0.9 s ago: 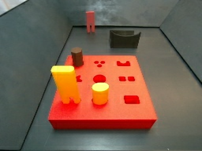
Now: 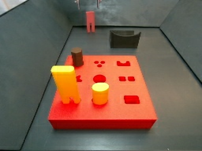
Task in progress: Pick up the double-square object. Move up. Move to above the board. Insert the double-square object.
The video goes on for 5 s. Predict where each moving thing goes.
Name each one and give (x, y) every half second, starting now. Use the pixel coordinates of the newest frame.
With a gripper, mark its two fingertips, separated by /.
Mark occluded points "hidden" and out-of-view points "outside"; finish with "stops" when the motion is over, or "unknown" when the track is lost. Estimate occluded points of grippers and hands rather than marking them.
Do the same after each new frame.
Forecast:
red double-square peg: (91, 21) (91, 21) (90, 21) (88, 21) (87, 19) (87, 12) (89, 4) (90, 1) hidden hidden hidden
gripper: (98, 8)/(81, 9) (97, 13)/(81, 14) (93, 17)/(86, 17) (92, 16)/(85, 16) (91, 16)/(84, 16) (91, 7)/(84, 7) outside outside outside outside outside

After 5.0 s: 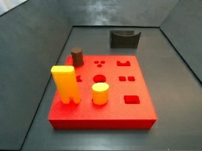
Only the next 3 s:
red double-square peg: hidden (91, 0) (92, 0) (108, 11) (122, 29) (130, 45) (130, 58)
gripper: outside outside outside outside (133, 18)/(116, 17) (143, 36)/(127, 36) (137, 52)/(122, 51)

